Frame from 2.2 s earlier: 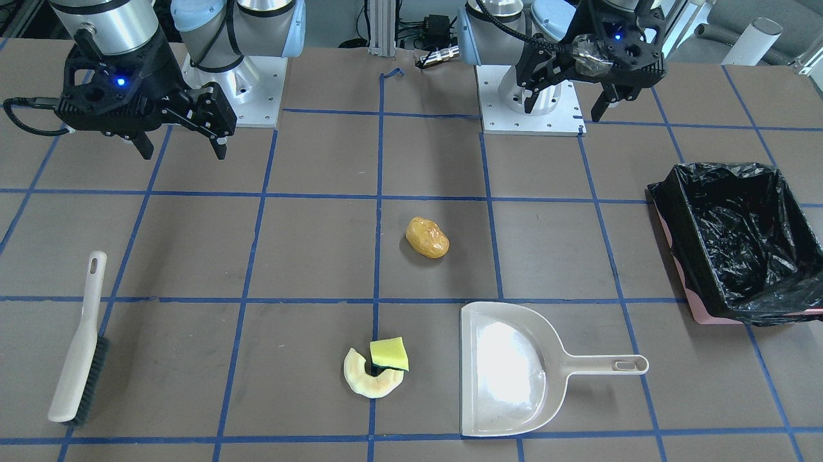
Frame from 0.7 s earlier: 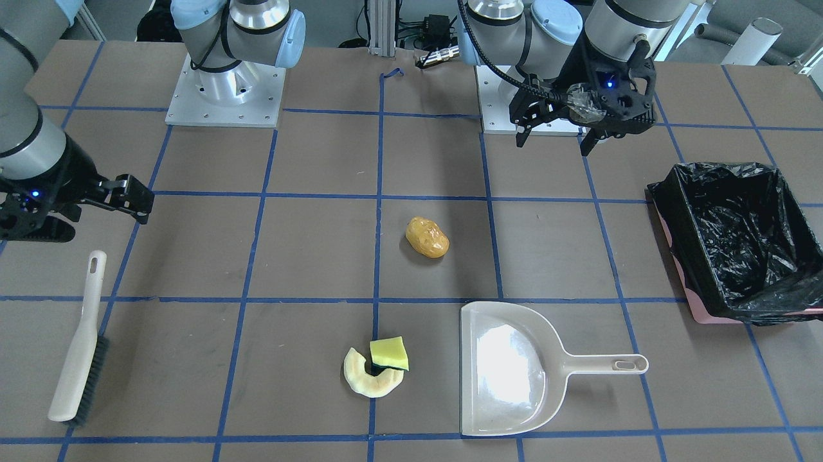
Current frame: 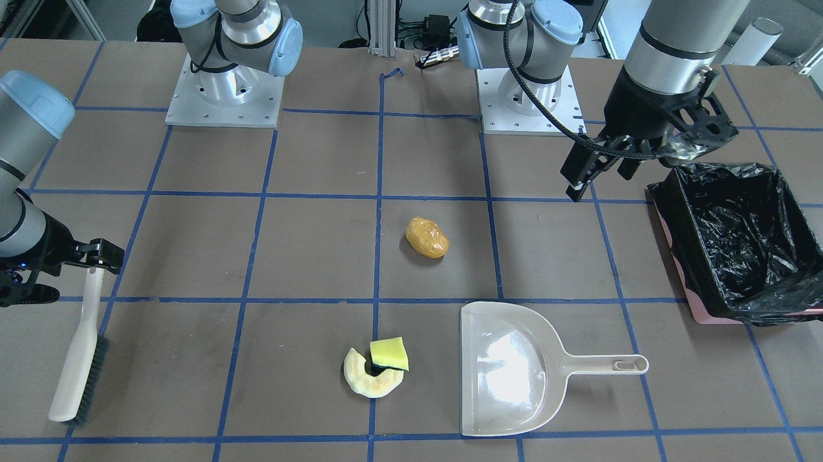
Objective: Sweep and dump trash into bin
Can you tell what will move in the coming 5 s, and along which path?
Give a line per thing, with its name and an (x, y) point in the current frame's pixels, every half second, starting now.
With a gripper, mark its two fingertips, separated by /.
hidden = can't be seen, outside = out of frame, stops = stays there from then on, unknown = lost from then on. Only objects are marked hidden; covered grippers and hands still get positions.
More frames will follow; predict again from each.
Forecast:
white hand brush: (81, 346) (81, 346) (81, 346) (82, 346) (102, 343) (147, 334) (193, 326) (237, 322) (277, 323) (317, 325) (333, 326)
robot's left gripper: (620, 179)/(573, 198) (661, 225)/(640, 267) (645, 311)/(641, 364) (625, 360)/(622, 412) (614, 358)/(610, 409) (617, 355)/(613, 407) (610, 353)/(607, 406) (603, 358)/(601, 397) (597, 368)/(596, 387) (594, 367)/(594, 386) (601, 366)/(602, 384)
robot's right gripper: (116, 269)/(59, 270) (124, 276)/(72, 278) (117, 276)/(74, 277) (110, 277)/(84, 277) (104, 277)/(89, 277) (118, 263)/(101, 263) (195, 252)/(179, 250) (270, 237)/(255, 235) (312, 232)/(298, 229) (347, 251)/(333, 248) (352, 254)/(338, 252)

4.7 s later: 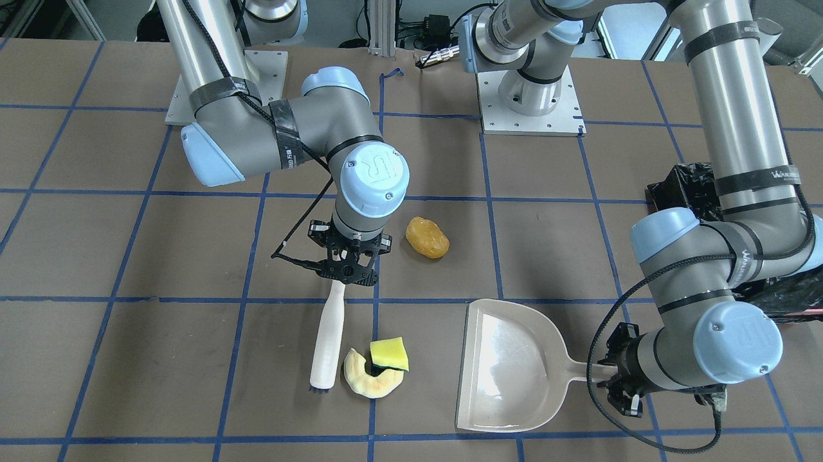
white hand brush: (332, 326) (333, 327) (334, 327) (332, 327) (332, 327) (334, 326) (379, 328) (423, 331) (450, 325) (464, 322) (439, 336)
yellow sponge piece: (388, 354) (388, 354) (388, 354) (388, 354) (388, 354) (390, 354) (419, 350) (449, 346) (472, 347) (489, 349) (489, 349)
pale curved fruit slice: (369, 379) (369, 379) (369, 379) (369, 379) (369, 379) (371, 379) (407, 388) (444, 396) (453, 397) stops
robot's right gripper: (351, 253)/(337, 250) (352, 255)/(338, 252) (351, 253)/(338, 250) (351, 253)/(337, 250) (354, 255)/(341, 251) (364, 258)/(351, 254) (393, 265)/(381, 262) (435, 266)/(422, 264) (469, 255)/(456, 254) (467, 246)/(453, 245) (436, 260)/(422, 259)

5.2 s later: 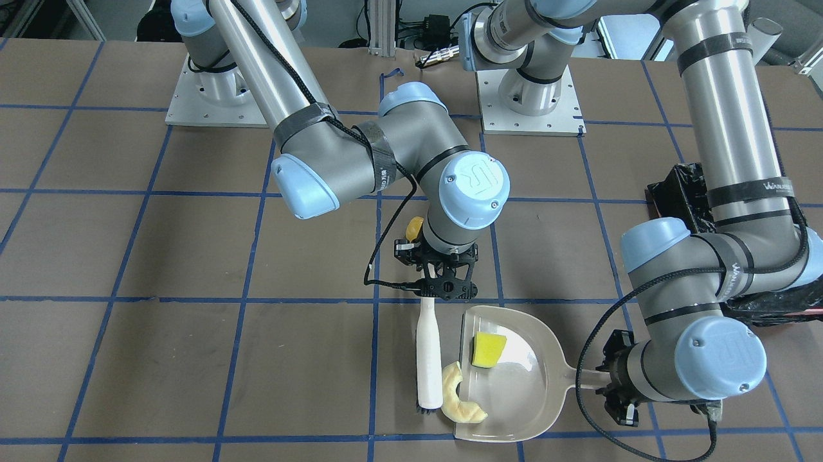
white hand brush: (428, 343) (452, 342) (468, 340) (473, 335) (398, 318) (334, 300) (297, 282) stops
white plastic dustpan: (521, 372) (521, 372) (521, 372) (521, 372) (522, 370) (522, 361) (517, 336) (522, 316) (527, 296) (530, 280) (530, 270)
yellow sponge piece: (489, 349) (503, 348) (514, 347) (516, 349) (519, 345) (520, 336) (517, 316) (523, 297) (529, 278) (532, 263) (531, 253)
pale curved fruit slice: (458, 398) (483, 397) (502, 397) (506, 398) (510, 394) (510, 384) (503, 361) (508, 339) (514, 318) (517, 302) (518, 291)
robot's left gripper: (599, 372)/(600, 391) (599, 372)/(599, 391) (599, 372)/(600, 391) (599, 372)/(600, 392) (601, 372)/(601, 392) (606, 362)/(606, 382) (600, 343)/(599, 362) (605, 318)/(603, 336) (603, 301)/(601, 318) (602, 282)/(601, 298) (598, 267)/(598, 283)
robot's right gripper: (433, 267)/(419, 266) (446, 277)/(432, 276) (487, 268)/(474, 267) (481, 264)/(468, 263) (416, 251)/(401, 250) (344, 216)/(330, 215) (312, 206)/(297, 204) stops

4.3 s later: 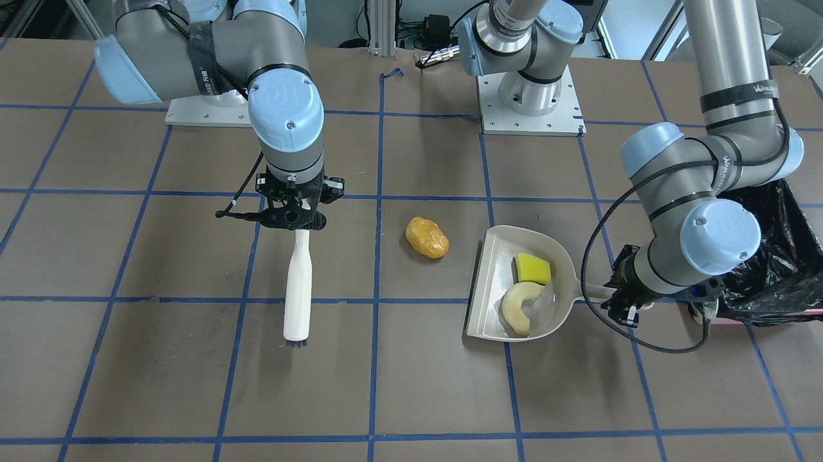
white hand brush: (300, 281) (301, 284) (302, 286) (302, 288) (303, 289) (303, 291) (310, 285) (322, 272) (343, 245) (365, 216) (392, 197)
white plastic dustpan: (530, 285) (530, 275) (530, 264) stops
yellow sponge piece: (532, 268) (531, 258) (530, 248) stops
pale curved fruit slice: (517, 307) (518, 296) (519, 285) stops
robot's left gripper: (605, 292)/(604, 308) (596, 272)/(595, 289) (604, 262)/(604, 278) stops
robot's right gripper: (312, 205)/(297, 204) (313, 208)/(298, 207) (314, 212)/(299, 211) (315, 215)/(300, 215) (316, 216)/(302, 215) (317, 216)/(303, 215) (318, 218)/(304, 217) (336, 205)/(322, 204) (363, 182)/(350, 179) (398, 156)/(387, 151) (422, 149)/(411, 144)

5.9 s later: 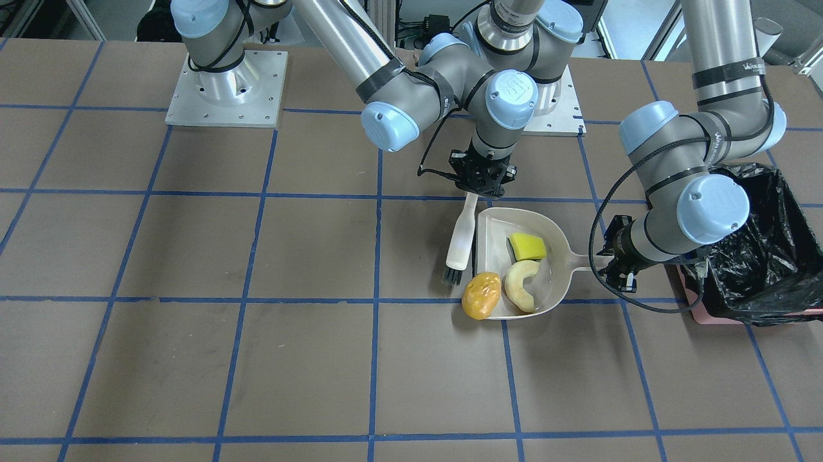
white hand brush: (463, 231) (470, 232) (476, 232) (472, 223) (459, 228) (445, 262) (432, 297) (449, 290) (469, 280) (475, 276) (417, 285)
orange-brown potato: (481, 295) (476, 300) (471, 306) (469, 307) (471, 306) (471, 307) (471, 308) (486, 306) (502, 304) (511, 304) (508, 306)
robot's right gripper: (478, 185)/(467, 182) (490, 191)/(479, 189) (492, 191)/(480, 188) (479, 171)/(467, 168) (446, 173)/(434, 171) (409, 220)/(396, 218) (431, 238)/(419, 236) (456, 227)/(444, 225) (478, 216)/(467, 214) (482, 219)/(471, 216) (443, 218)/(430, 216)

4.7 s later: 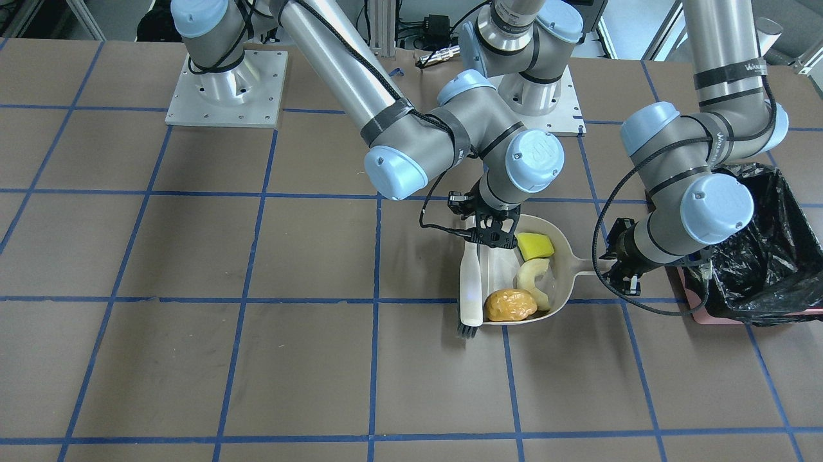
white hand brush: (471, 277) (386, 290) (269, 294) (182, 302) (138, 319) (95, 335) (89, 340) (94, 342) (97, 342) (94, 338) (91, 334)
white plastic dustpan: (530, 267) (528, 270) (525, 276) (545, 277) (587, 272) (628, 267) (678, 246) (731, 221) (774, 203) (790, 206) (806, 208)
yellow sponge piece: (535, 245) (530, 247) (524, 253) (540, 254) (578, 247) (616, 241) (665, 223) (717, 201) (754, 185) hidden hidden
pale curved fruit slice: (531, 282) (528, 285) (525, 291) (545, 292) (588, 286) (630, 280) (679, 258) (728, 231) (764, 212) hidden hidden
orange-brown potato: (511, 304) (507, 308) (505, 315) (530, 318) (579, 315) (628, 311) (675, 286) (721, 253) (759, 231) (777, 235) (795, 239)
robot's left gripper: (601, 262)/(602, 278) (599, 263)/(600, 279) (593, 269)/(595, 285) (603, 280)/(607, 297) (637, 285)/(644, 303) (697, 270)/(704, 290) (753, 248)/(759, 267) (803, 230)/(807, 247) outside outside outside
robot's right gripper: (472, 218)/(460, 216) (415, 216)/(402, 214) (287, 215)/(273, 214) (179, 234)/(163, 233) (118, 263)/(102, 264) (106, 270)/(90, 270) (110, 264)/(95, 265) (112, 265)/(91, 265) (112, 273)/(60, 274) (95, 266)/(34, 264) (97, 263)/(36, 262)

